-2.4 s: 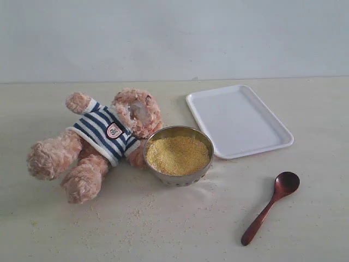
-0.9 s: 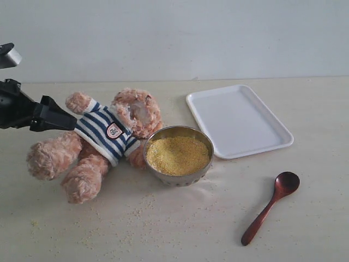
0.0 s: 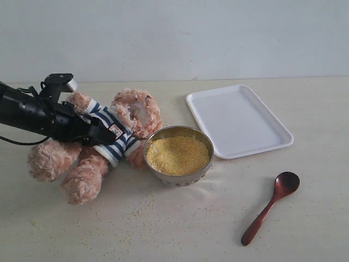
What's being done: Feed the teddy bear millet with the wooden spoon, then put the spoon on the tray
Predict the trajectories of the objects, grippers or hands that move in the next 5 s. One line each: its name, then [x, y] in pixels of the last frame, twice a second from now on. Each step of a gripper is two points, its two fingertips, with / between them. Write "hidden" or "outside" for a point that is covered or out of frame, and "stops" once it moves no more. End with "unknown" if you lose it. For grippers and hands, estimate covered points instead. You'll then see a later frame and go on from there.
teddy bear in striped sweater: [97, 145] [80, 143] [63, 141] [50, 142] [54, 158] [57, 174] [59, 175] [59, 171] stops
robot's left gripper: [118, 133]/[142, 138] [119, 132]/[132, 136] [74, 107]/[85, 109] [51, 151]/[63, 154] [51, 168]/[65, 163] [86, 189]/[93, 183] [82, 178]/[87, 170] stops

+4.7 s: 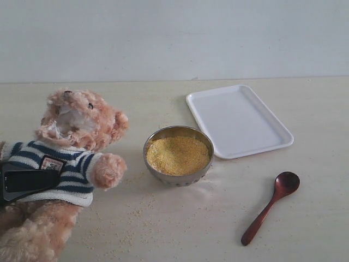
robot's right gripper: outside outside outside [232, 212]/[280, 218] [225, 203]/[266, 222] [235, 207]/[276, 225] [233, 204]/[273, 219] [238, 208]/[271, 218] [248, 225]/[282, 232] [254, 205]/[290, 209] [292, 164]/[332, 154]

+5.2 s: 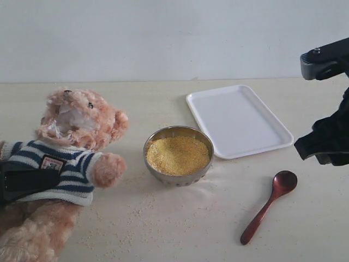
dark red wooden spoon: [270, 205] [270, 205] [270, 205] [270, 205] [270, 205] [270, 205] [270, 205] [260, 205] [268, 187] [290, 157] [289, 119]
robot's right gripper: [320, 159]/outside [290, 173]/[331, 165] [311, 212]/outside [271, 202]/[317, 208] [242, 217]/[281, 227] [239, 208]/[276, 221] [238, 221]/[274, 233] [239, 232]/[268, 239] [267, 237]/[279, 238] [316, 208]/[328, 202] [324, 150]/[334, 139]

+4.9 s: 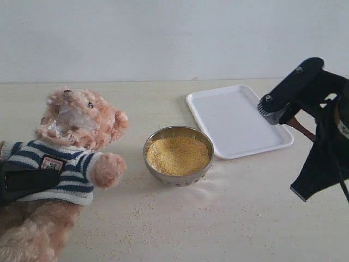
dark red wooden spoon: [306, 133] hidden hidden hidden hidden hidden hidden hidden [214, 162] [213, 149] [212, 138]
robot's right gripper: [337, 166]/[347, 156] [245, 151]/[249, 138] [238, 125]/[239, 113] [236, 140]/[235, 128] [234, 147]/[233, 136] [245, 161]/[244, 150] [244, 169]/[243, 158] [234, 183]/[235, 172] [242, 179]/[245, 169] [240, 171]/[243, 161] [242, 152]/[244, 142]

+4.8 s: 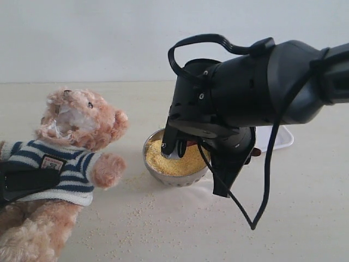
dark red wooden spoon: [213, 142] [212, 133] hidden [202, 160] [205, 161] [208, 162] [207, 163] [205, 164] [202, 164] [202, 169] [202, 158]
metal bowl of millet: [178, 156] [178, 156] [178, 156] [176, 158] [175, 159] [175, 160] [174, 160] stops
robot's right gripper: [242, 158]/[244, 148] [240, 146]/[242, 136] [235, 159]/[234, 148] [234, 175]/[235, 164] [233, 178]/[235, 168] [234, 182]/[238, 172] [233, 157]/[234, 146] [233, 176]/[234, 165] [228, 180]/[230, 170] [229, 187]/[232, 177] [227, 177]/[232, 168]

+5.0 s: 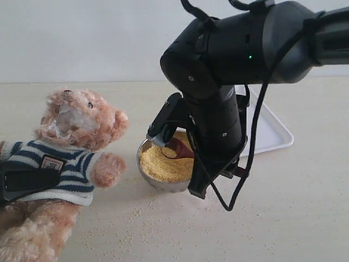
dark red wooden spoon: [202, 158] [201, 157] [195, 156] [190, 154] [173, 155] [157, 155] [111, 135] [93, 135] [109, 137] [110, 135] [105, 135]
robot's right gripper: [227, 177]/[232, 168] [219, 182]/[226, 176] [200, 182]/[208, 178] [204, 180]/[213, 176] [215, 187]/[223, 182] [189, 196]/[197, 189] [135, 172]/[145, 164] [114, 173]/[125, 165] [135, 167]/[143, 158] [144, 156]/[150, 145] [137, 149]/[139, 137]

